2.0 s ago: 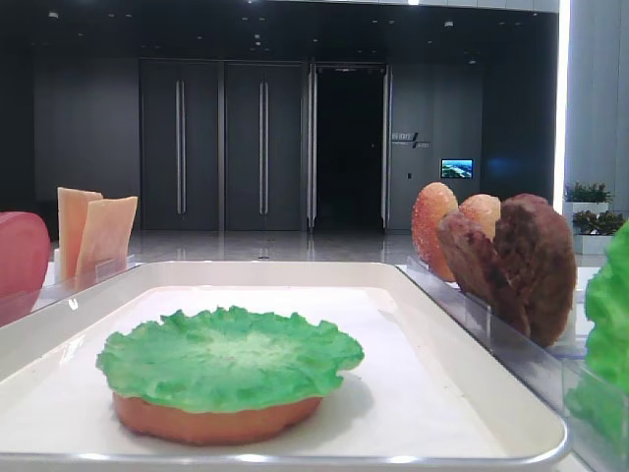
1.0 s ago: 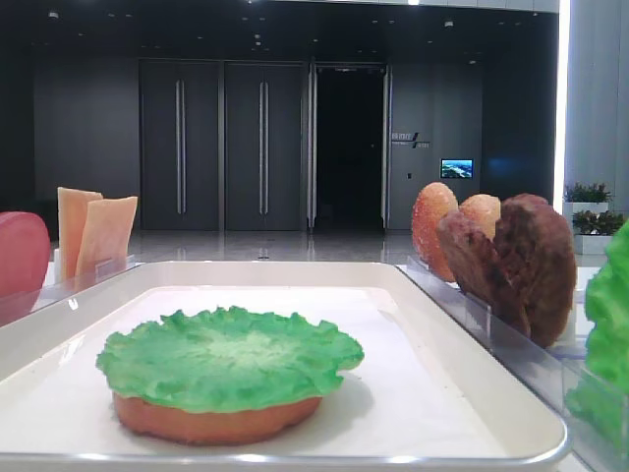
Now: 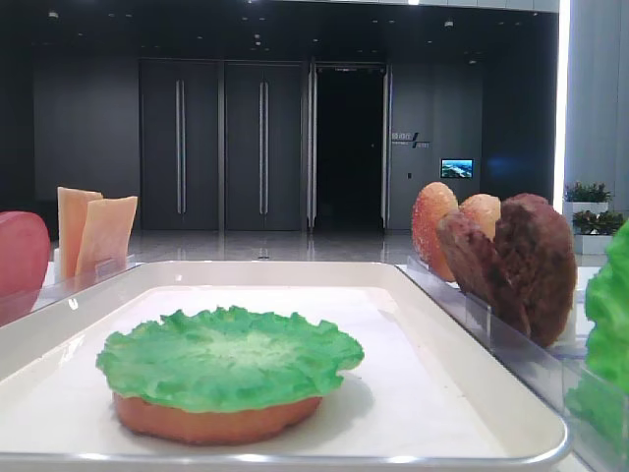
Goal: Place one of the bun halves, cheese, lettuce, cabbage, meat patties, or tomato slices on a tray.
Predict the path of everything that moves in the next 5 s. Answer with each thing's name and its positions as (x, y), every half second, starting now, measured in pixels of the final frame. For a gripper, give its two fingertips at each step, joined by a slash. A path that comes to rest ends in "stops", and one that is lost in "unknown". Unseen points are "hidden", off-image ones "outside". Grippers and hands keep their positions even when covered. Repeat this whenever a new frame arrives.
robot's left gripper: outside outside outside outside outside outside outside/(53, 125) outside/(88, 124) (1, 157)/(94, 156) (5, 205)/(101, 205) (0, 234)/(91, 237)

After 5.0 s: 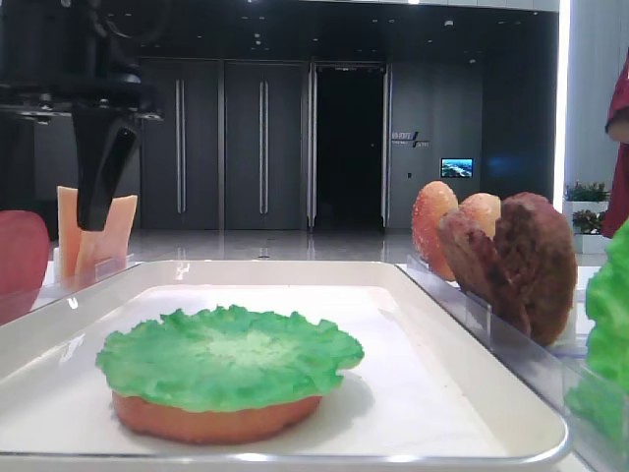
red tomato slice: (10, 269) (10, 269) (9, 269) (11, 255) (14, 241) (11, 214) (6, 178) (3, 145) (87, 169) (170, 192) (234, 227)
robot's left gripper: (1, 234)/(93, 237) outside/(79, 253) (2, 245)/(46, 250) (18, 247)/(26, 248) (26, 245)/(34, 246) (32, 160)/(41, 160) outside outside (75, 110)/(85, 106) (161, 136)/(169, 130) (243, 203)/(251, 196)

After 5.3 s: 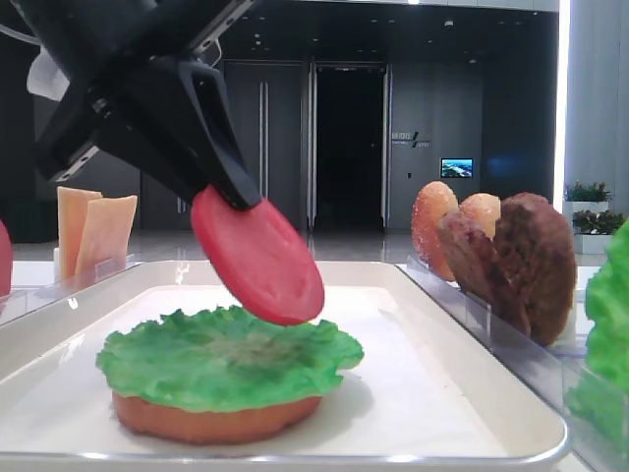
red tomato slice: (258, 254) (268, 261) (280, 280) (272, 298) (256, 317) (245, 339) stops
robot's left gripper: (252, 221)/(261, 214) (261, 215)/(269, 209) (275, 254)/(283, 247) (254, 270)/(297, 236) (195, 307)/(274, 255) (160, 273)/(238, 232) (83, 221)/(160, 200) (75, 160)/(154, 143) (60, 132)/(153, 116) (0, 109)/(88, 99) outside/(15, 104)

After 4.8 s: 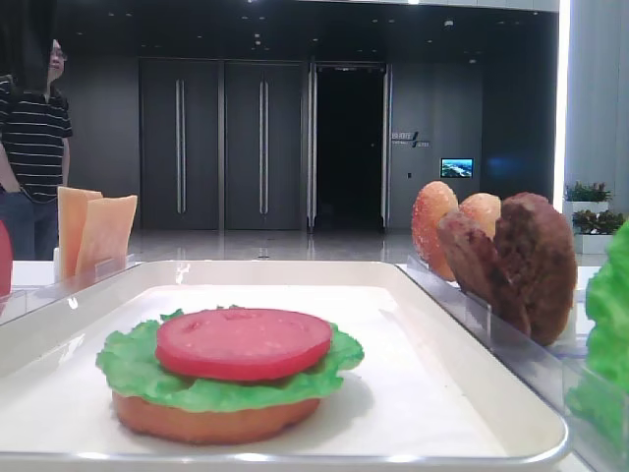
robot's left gripper: outside/(40, 99) outside outside outside outside stops

